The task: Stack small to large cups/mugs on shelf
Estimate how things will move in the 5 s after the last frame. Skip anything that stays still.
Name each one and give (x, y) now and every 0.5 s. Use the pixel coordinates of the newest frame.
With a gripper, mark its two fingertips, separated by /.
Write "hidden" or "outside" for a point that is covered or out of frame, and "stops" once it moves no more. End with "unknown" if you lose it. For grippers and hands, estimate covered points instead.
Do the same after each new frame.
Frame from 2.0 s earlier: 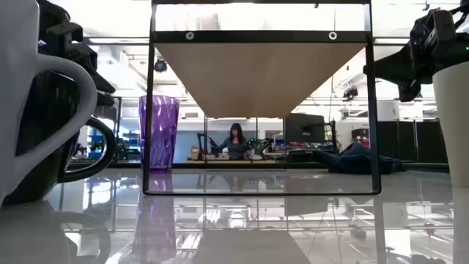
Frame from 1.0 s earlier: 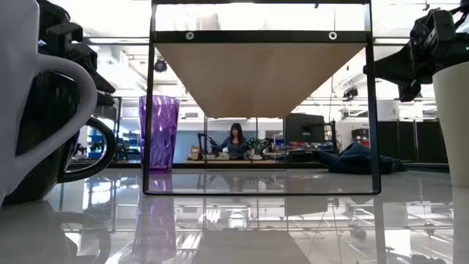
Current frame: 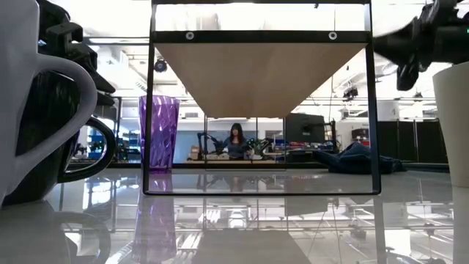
purple translucent tumbler: (159, 133) (159, 133) (159, 133) (159, 133) (159, 133) (159, 133) (159, 133) (162, 120) (168, 99) (188, 47) (218, 44)
robot's left gripper: (112, 102)/(113, 92) (122, 90)/(124, 79) (140, 40)/(139, 28) (147, 30)/(147, 21) (164, 63)/(168, 59) (164, 79)/(163, 76) (165, 95)/(163, 92) (165, 112)/(163, 109) (160, 106)/(160, 106) (182, 38)/(182, 38) (208, 38)/(208, 38)
robot's right gripper: (364, 42)/(364, 42) outside (363, 6)/(363, 6) (368, 2)/(368, 2) (359, 17)/(357, 28) (360, 20)/(356, 39) (356, 28)/(354, 46) (355, 30)/(353, 49) (356, 33)/(354, 51) (355, 30)/(354, 48) (350, 42)/(359, 57)

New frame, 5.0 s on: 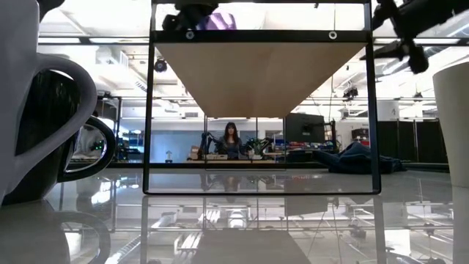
purple translucent tumbler: (218, 44) (237, 51) (235, 49) (233, 46) (233, 48) (234, 51) (239, 57) (243, 59) (249, 57) stops
robot's left gripper: (208, 38)/(208, 38) (224, 46)/(224, 46) (219, 41)/(219, 41) (218, 40)/(218, 40) (218, 41)/(218, 41) (221, 44)/(221, 44) (224, 45)/(227, 42) (228, 51)/(233, 47) (236, 45)/(240, 39) (232, 42)/(236, 37) (204, 35)/(208, 31)
robot's right gripper: (350, 42)/(359, 57) (348, 23)/(355, 38) (323, 38)/(326, 43) (283, 64)/(283, 64) (264, 72)/(264, 72) (264, 82)/(264, 82) (264, 83)/(264, 83) (265, 84)/(265, 84) (266, 86)/(266, 86) (267, 87)/(267, 87) (263, 77)/(263, 77)

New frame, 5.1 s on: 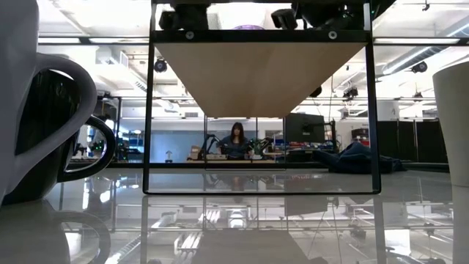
cream cup: (463, 123) (463, 123) (463, 123) (463, 123) (463, 123) (463, 123) (463, 123) (463, 123) (463, 123) (407, 75) (315, 22)
robot's left gripper: (204, 42)/(208, 38) (218, 56)/(223, 51) (223, 60)/(227, 55) (192, 39)/(196, 34) (168, 27)/(170, 17) (157, 21)/(158, 10) (144, 26)/(143, 14) (139, 30)/(137, 20) (139, 31)/(137, 20) (139, 31)/(137, 20) (145, 38)/(144, 29)
robot's right gripper: (262, 77)/(262, 77) (260, 76)/(260, 76) (261, 77)/(261, 77) (264, 60)/(264, 60) (288, 16)/(289, 23) (361, 24)/(363, 33) (446, 60)/(454, 65) outside outside (411, 55)/(411, 55) (323, 16)/(323, 16)

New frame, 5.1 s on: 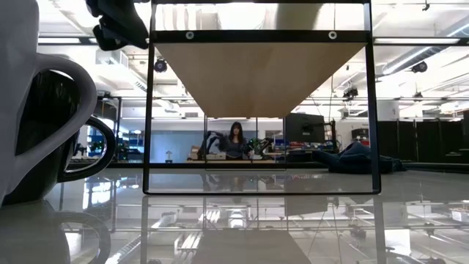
cream cup: (297, 11) (265, 40) (255, 48) (250, 52) (247, 55) (248, 55) stops
robot's left gripper: (147, 40)/(147, 32) (151, 43)/(152, 35) (188, 40)/(191, 33) (221, 46)/(224, 39) (224, 55)/(227, 48) (222, 58)/(225, 52) (224, 54)/(227, 48) (210, 62)/(212, 57) (145, 38)/(144, 28) outside outside
robot's right gripper: (306, 20)/(306, 20) (266, 40)/(266, 40) (265, 42)/(265, 42) (257, 41)/(259, 42) (258, 41)/(261, 43) (270, 26)/(272, 28) (272, 23)/(274, 25) (275, 22)/(277, 24) outside outside outside

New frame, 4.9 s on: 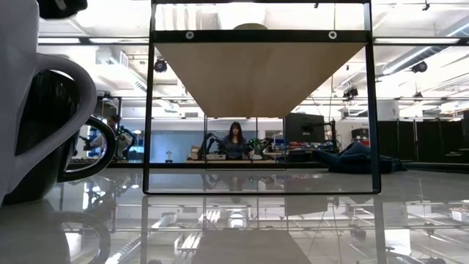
tall white mug: (15, 101) (15, 101) (15, 101) (15, 101) (15, 100) (15, 98) (15, 97) hidden hidden (224, 12) (226, 14)
robot's left gripper: outside outside outside outside outside outside outside outside outside outside (231, 15)/(231, 15)

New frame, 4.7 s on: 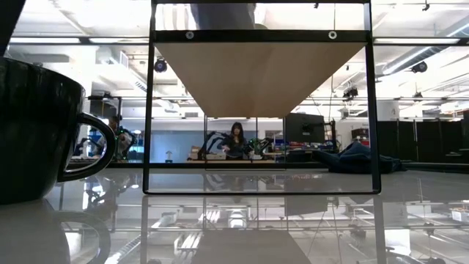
tall white mug: (224, 12) (227, 15) (230, 19) (232, 22) (234, 26) (238, 29) (241, 30) stops
robot's left gripper: outside (233, 18)/(233, 18) (240, 24)/(237, 21) (225, 6)/(223, 1) (179, 33)/(178, 32) (204, 27)/(204, 27) (214, 43)/(214, 42) (224, 40)/(224, 40) (204, 45)/(204, 44) (210, 23)/(210, 23) (216, 36)/(216, 36)
robot's right gripper: outside outside (319, 2)/(319, 2) (322, 8)/(322, 8) (298, 17)/(298, 17) (283, 19)/(283, 19) (274, 35)/(274, 35) (274, 13)/(274, 13) (283, 11)/(283, 11) (280, 12)/(280, 12) (276, 9)/(276, 9)

